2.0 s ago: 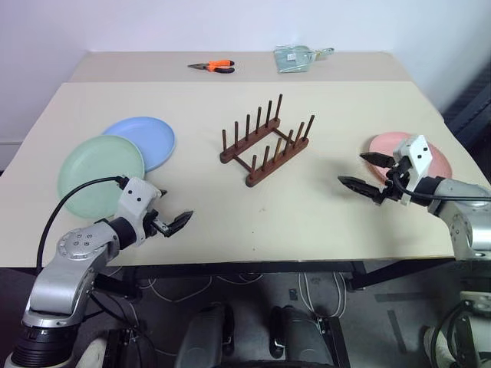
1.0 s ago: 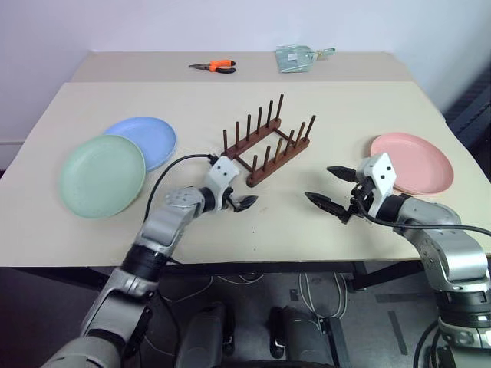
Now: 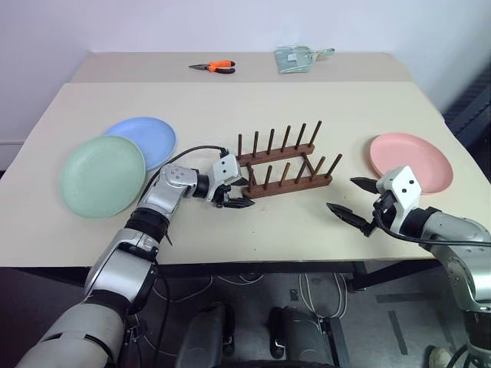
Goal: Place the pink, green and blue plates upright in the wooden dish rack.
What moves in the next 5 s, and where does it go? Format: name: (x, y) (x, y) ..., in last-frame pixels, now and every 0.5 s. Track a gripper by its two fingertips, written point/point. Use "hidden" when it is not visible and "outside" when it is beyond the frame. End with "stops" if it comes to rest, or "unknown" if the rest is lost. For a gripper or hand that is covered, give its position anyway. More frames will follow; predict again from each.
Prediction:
wooden dish rack: (285, 163) (285, 163) (278, 149) (274, 147) (276, 147) (278, 147) (278, 146) (278, 146) (275, 146) (279, 146) (282, 146)
pink plate: (410, 163) (410, 163) (403, 162) (398, 159) (386, 115) (369, 59) (342, 80) (330, 102) (320, 115) (324, 117) (327, 119)
green plate: (102, 176) (102, 176) (99, 180) (94, 183) (97, 182) (99, 180) (98, 181) (99, 180) (97, 181) (110, 177) (126, 156)
blue plate: (137, 146) (137, 146) (133, 149) (127, 152) (131, 150) (133, 148) (132, 148) (132, 147) (130, 148) (133, 146) (136, 145)
left gripper: (255, 203)/(250, 182) (241, 224)/(239, 218) (248, 183)/(245, 180) (232, 182)/(229, 179) (237, 193)/(233, 189) (235, 195)/(231, 189) (230, 184)/(220, 176) (222, 170)/(201, 158) (161, 131)/(129, 129) (119, 168)/(102, 165) (88, 177)/(83, 175)
right gripper: (326, 203)/(350, 179) (324, 205)/(325, 201) (313, 176)/(316, 173) (381, 179)/(386, 173) (376, 125)/(382, 121) (372, 51)/(378, 49) (355, 54)/(365, 52) (352, 58)/(370, 53) (351, 58)/(377, 42) (289, 147)/(304, 116) (242, 218)/(247, 173)

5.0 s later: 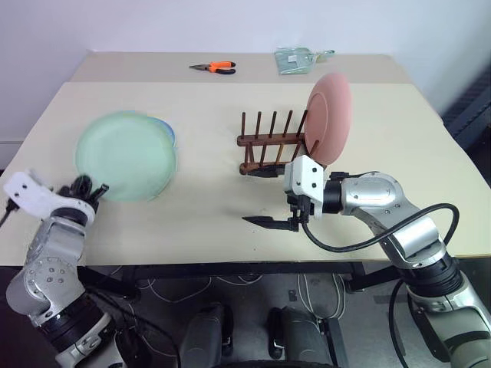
wooden dish rack: (282, 146) (278, 146) (278, 146) (278, 146) (277, 146) (275, 146) (275, 146) (275, 146) (273, 145) stops
green plate: (126, 156) (222, 109) (232, 107) (297, 32) (289, 84) (286, 116) (291, 119) (296, 122) stops
blue plate: (136, 145) (130, 146) (130, 146) (130, 146) (129, 147) (134, 143) (165, 125) (195, 106) (227, 93) (233, 96) (236, 81)
left gripper: (88, 177)/(83, 175) (173, 108)/(171, 101) (167, 77)/(160, 78) (184, 169)/(161, 159) (201, 179)/(179, 169) (202, 170)/(173, 160) (190, 145)/(172, 136) (178, 120)/(170, 112) (170, 93)/(167, 87) (114, 42)/(106, 41) (108, 97)/(92, 94)
right gripper: (242, 218)/(247, 173) (235, 177)/(236, 135) (241, 156)/(239, 149) (292, 32)/(299, 31) (282, 71)/(290, 70) (272, 95)/(292, 86) (258, 126)/(271, 105) (244, 158)/(251, 123) (234, 161)/(240, 129) (242, 138)/(239, 131) (236, 106)/(240, 101)

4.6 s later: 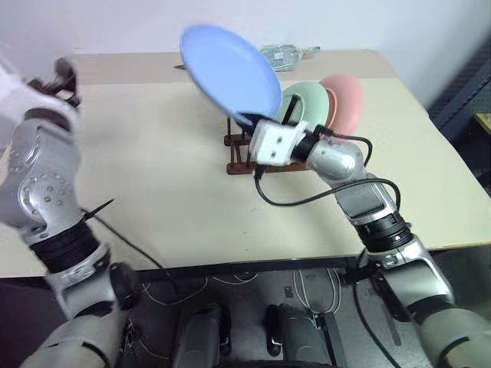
green plate: (294, 123) (295, 123) (296, 123) (296, 123) (296, 123) (296, 123) (296, 123) (296, 123) (296, 123) (297, 123) (284, 116)
blue plate: (231, 76) (237, 82) (243, 88) (250, 84) (254, 82) (256, 81) (251, 92) (244, 117) stops
left gripper: (68, 60)/(58, 60) (118, 106)/(100, 103) (168, 153)/(142, 146) (180, 164)/(152, 156) (181, 164)/(153, 157) (182, 165)/(154, 157) (182, 165)/(155, 157) (184, 166)/(157, 158) (204, 185)/(180, 172) (238, 203)/(219, 183) (242, 207)/(224, 187)
right gripper: (234, 120)/(236, 113) (237, 103)/(240, 98) (240, 86)/(245, 83) (245, 75)/(250, 72) (248, 72)/(253, 69) (249, 68)/(255, 65) (246, 71)/(255, 67) (248, 63)/(273, 61) (342, 130)/(355, 115) (322, 139)/(326, 133) (322, 112)/(323, 108)

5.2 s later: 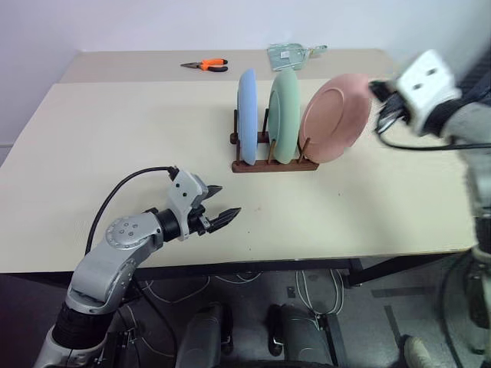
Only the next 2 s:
pink plate: (335, 118) (325, 117) (318, 115) stops
left gripper: (241, 208)/(222, 187) (239, 207)/(221, 187) (210, 204)/(190, 186) (178, 203)/(156, 189) (173, 208)/(151, 195)
right gripper: (368, 85)/(371, 81) (358, 109)/(361, 105) (371, 130)/(374, 127) (381, 147)/(384, 143) (366, 159)/(368, 156)

